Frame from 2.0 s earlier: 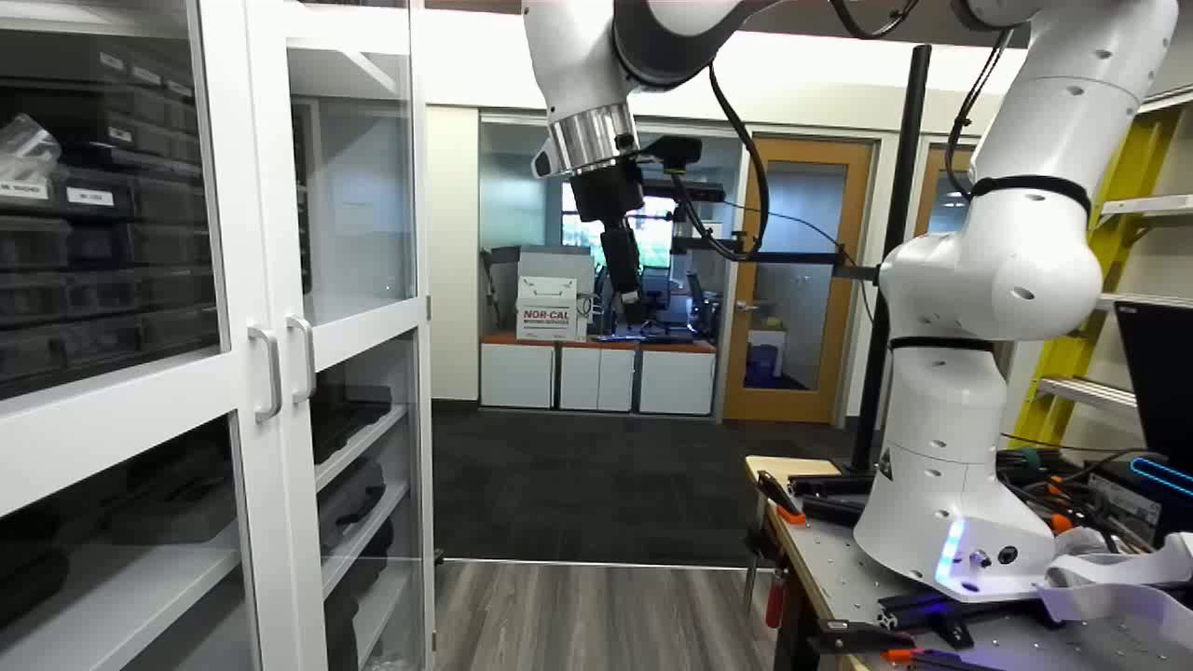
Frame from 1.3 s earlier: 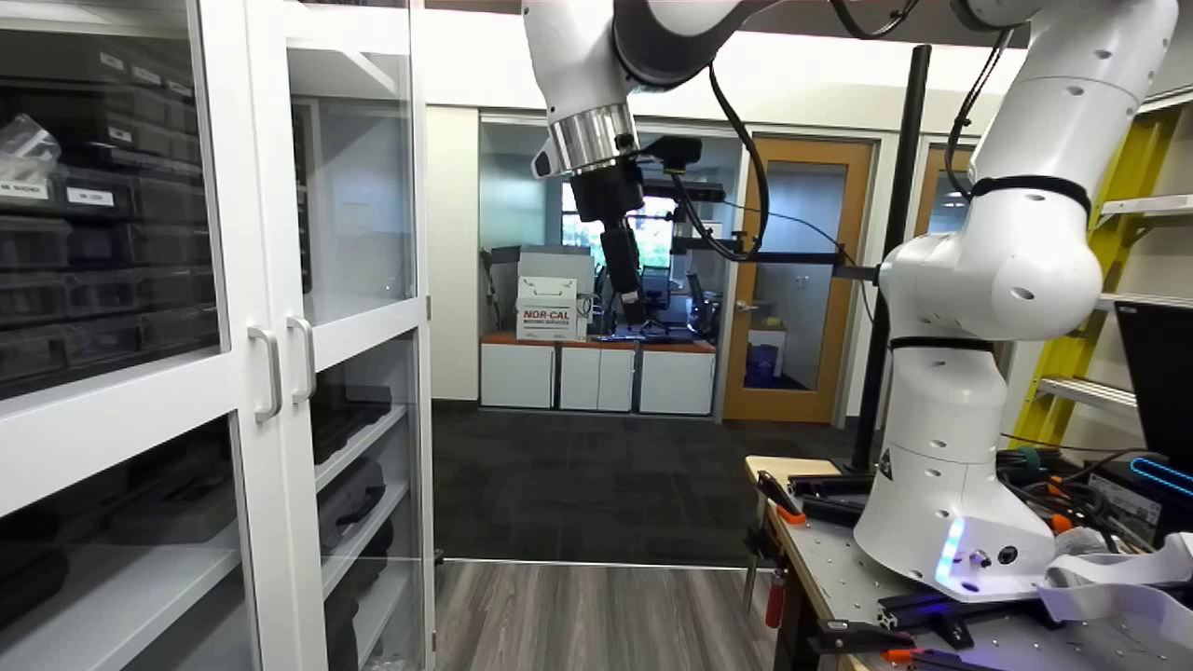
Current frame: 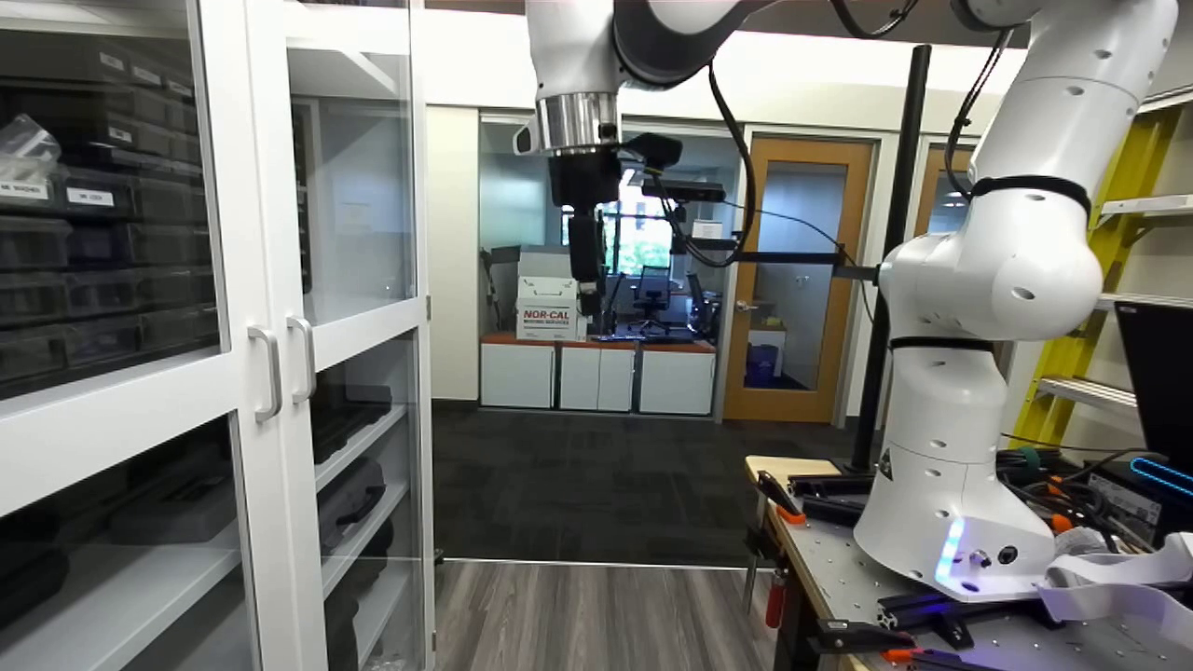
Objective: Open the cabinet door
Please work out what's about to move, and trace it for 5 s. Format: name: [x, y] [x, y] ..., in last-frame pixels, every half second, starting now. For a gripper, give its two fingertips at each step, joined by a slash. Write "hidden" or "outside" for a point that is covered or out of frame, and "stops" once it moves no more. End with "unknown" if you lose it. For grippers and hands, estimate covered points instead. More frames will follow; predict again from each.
gripper: [597, 296]/[592, 313] [529, 286]/[514, 300] [483, 309]/[460, 324] [481, 314]/[458, 330] [473, 326]/[451, 346] [436, 333]/[411, 354] [392, 328]/[363, 350] [363, 328]/[331, 348] [360, 327]/[328, 348] [357, 327]/[324, 347] [346, 330]/[312, 351]

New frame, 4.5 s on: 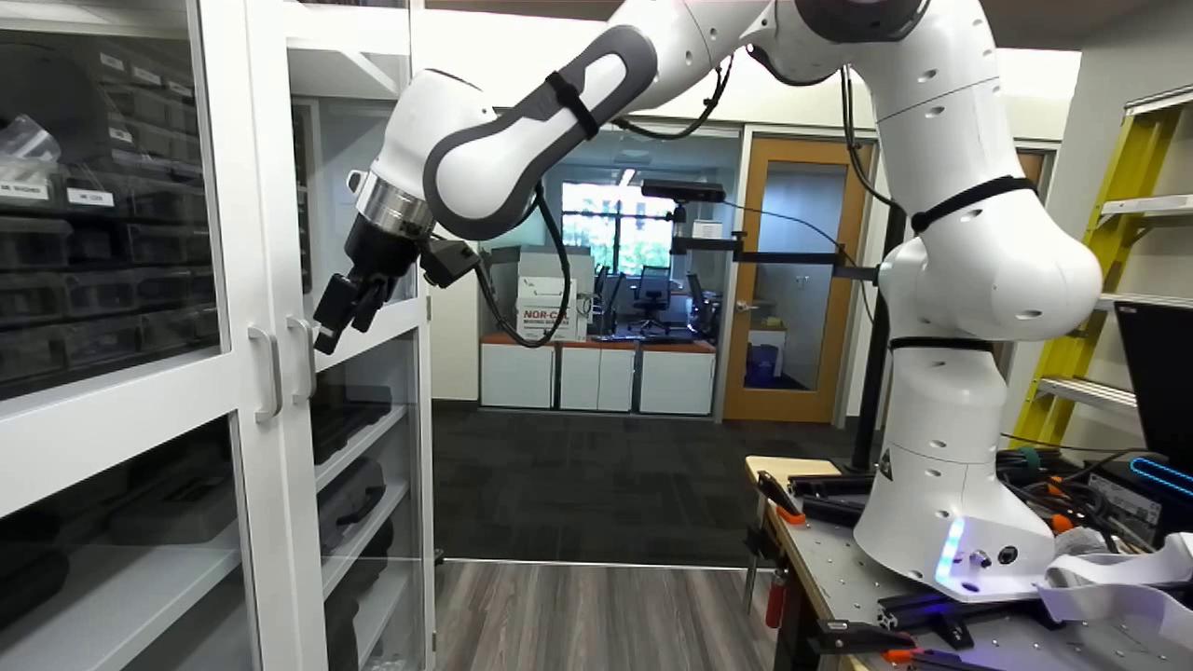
white cabinet door with glass panels: [351, 328] [351, 328] [351, 328] [351, 328] [351, 328] [352, 328] [358, 328] [370, 330] [388, 331] [410, 332] [440, 333]
gripper: [356, 327]/[323, 348] [346, 330]/[311, 351] [327, 333]/[306, 345] [312, 340]/[305, 343] [312, 340]/[305, 343] [314, 340]/[308, 342] [327, 341]/[322, 343] [358, 341]/[354, 344] [390, 342]/[387, 344] [432, 342]/[430, 344] [497, 338]/[495, 342]

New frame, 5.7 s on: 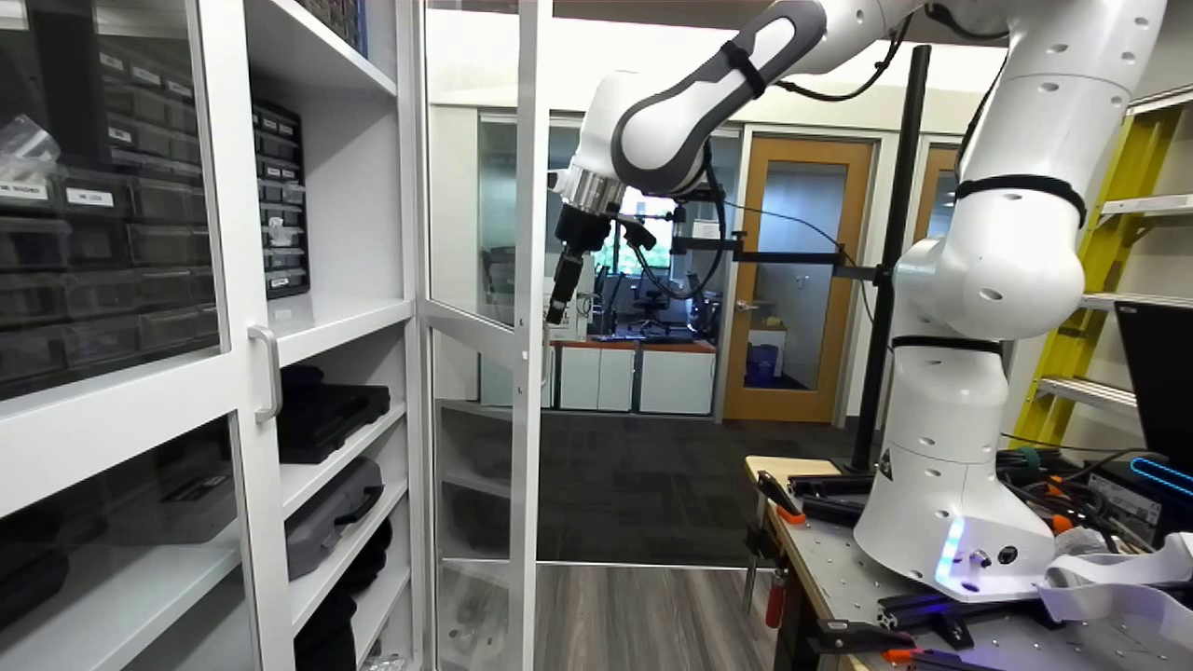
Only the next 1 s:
gripper: [555, 304]/[552, 320] [579, 298]/[573, 311] [590, 268]/[576, 277]

